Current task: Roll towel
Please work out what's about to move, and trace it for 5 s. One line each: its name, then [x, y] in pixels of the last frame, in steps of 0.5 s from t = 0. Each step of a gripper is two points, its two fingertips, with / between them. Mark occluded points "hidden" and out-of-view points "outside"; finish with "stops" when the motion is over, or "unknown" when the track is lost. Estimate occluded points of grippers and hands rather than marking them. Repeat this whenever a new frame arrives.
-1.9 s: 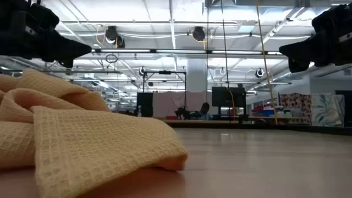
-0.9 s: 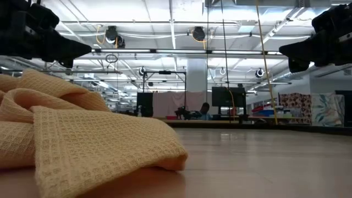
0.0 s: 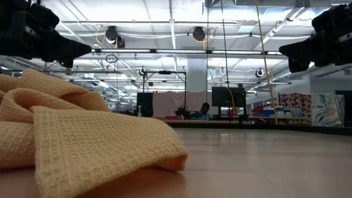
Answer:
robot's left gripper: [90, 51]/[89, 50] [90, 51]/[89, 50] [90, 51]/[89, 50] [90, 51]/[89, 50] [90, 51]/[89, 50] [92, 46]/[91, 45] [91, 3]/[91, 1] [101, 28]/[100, 26] [100, 54]/[98, 53] [115, 50]/[113, 48] [119, 57]/[117, 56]
robot's right gripper: [279, 50]/[279, 50] [279, 50]/[279, 50] [279, 46]/[279, 46] outside outside [238, 16]/[238, 16] [223, 64]/[223, 64] [199, 82]/[199, 82] [175, 95]/[170, 100] [184, 144]/[151, 123] [142, 157]/[139, 145]

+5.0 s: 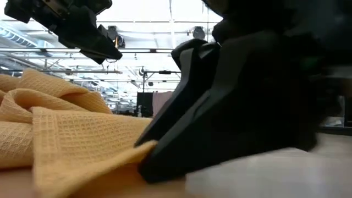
orange waffle-weave towel: [76, 134] [88, 105] [139, 103] [146, 105] [146, 106] [152, 105] [154, 104] [143, 101] [131, 98] [122, 96] [121, 95]
robot's left gripper: [119, 57]/[117, 56] [137, 29]/[135, 26] outside outside outside outside outside outside outside outside outside
robot's right gripper: [142, 157]/[139, 145] [163, 2]/[163, 2] outside outside outside outside outside [210, 26]/[214, 29] [161, 39]/[164, 43] [193, 46]/[195, 45] [195, 102]/[198, 96]

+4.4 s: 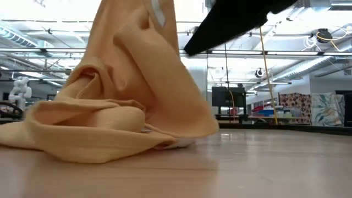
orange waffle-weave towel: [122, 96] [121, 95] [120, 94] [118, 93] [120, 94] [121, 95] [121, 95] [140, 96] [151, 104] [162, 104] [160, 105]
robot's left gripper: outside outside outside outside outside outside outside [143, 11]/[144, 11] [141, 26]/[141, 26] outside outside
robot's right gripper: [188, 49]/[189, 50] [200, 93]/[203, 87] [186, 115]/[191, 107] [178, 116]/[179, 116] [200, 123]/[200, 123] [197, 135]/[198, 129] [198, 117]/[198, 116] [233, 40]/[233, 40] [246, 68]/[246, 68] [272, 82]/[272, 82] [312, 77]/[307, 83]

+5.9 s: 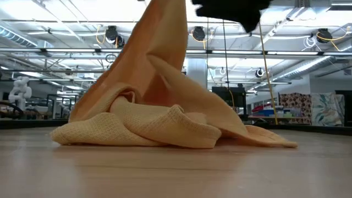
orange waffle-weave towel: [157, 100] [156, 100] [156, 101] [157, 103] [159, 100] [180, 104] [210, 103] [203, 104] [200, 108] [195, 114] [196, 116]
robot's left gripper: outside outside outside outside outside [168, 1]/outside [156, 33]/[156, 32] [144, 37]/[141, 32] [155, 20]/[155, 19] [169, 34]/[169, 34] [171, 41]/[171, 40]
robot's right gripper: outside/[194, 10] [158, 49]/[164, 50] [167, 73]/[168, 72] [186, 65]/[188, 64] [182, 97]/[185, 94] [225, 66]/[225, 66] [240, 49]/[239, 49] [216, 46]/[216, 46] [245, 71]/[244, 71] [281, 47]/[257, 48] [223, 100]/[221, 88]

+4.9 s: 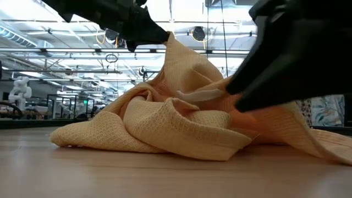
orange waffle-weave towel: [195, 115] [197, 117] [196, 117] [196, 118] [197, 118] [197, 118] [197, 117] [207, 106] [201, 105] [191, 106] [186, 105]
robot's left gripper: [171, 41]/[171, 40] [169, 48]/[169, 47] [169, 50]/[169, 49] [165, 57]/[165, 57] [162, 62]/[162, 61] [162, 61]/[162, 61] [162, 61]/[162, 60] [160, 55]/[160, 54] [164, 26]/[164, 25] [174, 21]/[174, 20] [174, 22]/[174, 21]
robot's right gripper: [229, 102]/[224, 89] [230, 100]/[229, 86] [209, 106]/[212, 89] [219, 59]/[219, 59] [228, 58]/[227, 57] [205, 103]/[203, 86] [202, 96]/[202, 96] [220, 23]/[220, 23] [232, 55]/[232, 55] [235, 60]/[235, 59] [266, 67]/[269, 64]

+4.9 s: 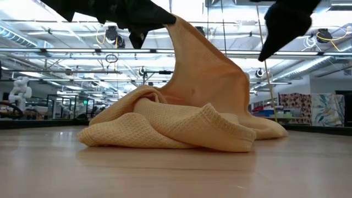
orange waffle-weave towel: [186, 105] [186, 105] [185, 108] [183, 112] [177, 118] [172, 113] [179, 112] [177, 117] [176, 113] stops
robot's left gripper: [174, 22]/[174, 21] [174, 21]/[174, 20] [168, 24]/[168, 23] [163, 29]/[163, 29] [165, 34]/[165, 33] [172, 18]/[172, 18] [169, 22]/[169, 21] [171, 33]/[171, 32] [173, 22]/[172, 21] [171, 17]/[171, 16] [171, 17]/[171, 17]
robot's right gripper: [261, 61]/[262, 58] [276, 110]/[278, 102] [255, 108]/[261, 103] [259, 125]/[263, 123] [262, 125]/[263, 125] [236, 100]/[239, 102] [291, 125]/[294, 129] [322, 102]/[318, 108] [297, 101]/[299, 101] [313, 126]/[320, 125] [318, 135]/[331, 133]

